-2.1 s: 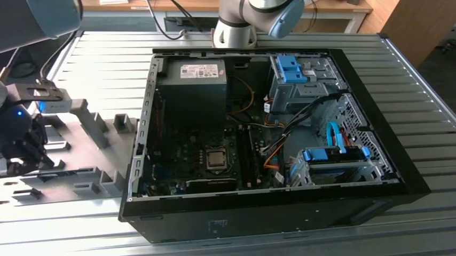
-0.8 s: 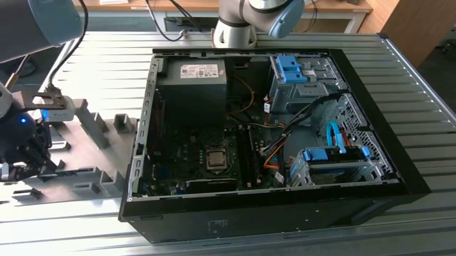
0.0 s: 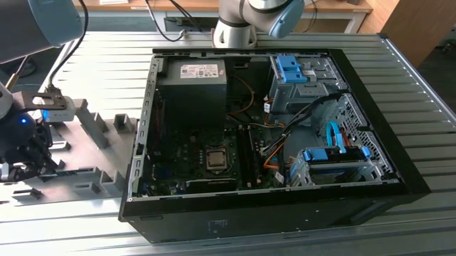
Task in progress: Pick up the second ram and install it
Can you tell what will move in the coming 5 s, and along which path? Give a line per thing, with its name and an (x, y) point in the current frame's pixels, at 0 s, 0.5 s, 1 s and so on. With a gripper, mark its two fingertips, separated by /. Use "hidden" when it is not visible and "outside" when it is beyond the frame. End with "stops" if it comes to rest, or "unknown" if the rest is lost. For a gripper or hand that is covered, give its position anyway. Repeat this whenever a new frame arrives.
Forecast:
gripper: (57, 176)/(57, 177) (59, 172)/(55, 182) (60, 170)/(56, 182) (61, 171)/(57, 183) (62, 173)/(58, 185) (64, 174)/(60, 186) (66, 175)/(62, 187) (67, 175)/(63, 187) (67, 175)/(63, 187) (66, 178)/(64, 184) (65, 180)/(65, 182)

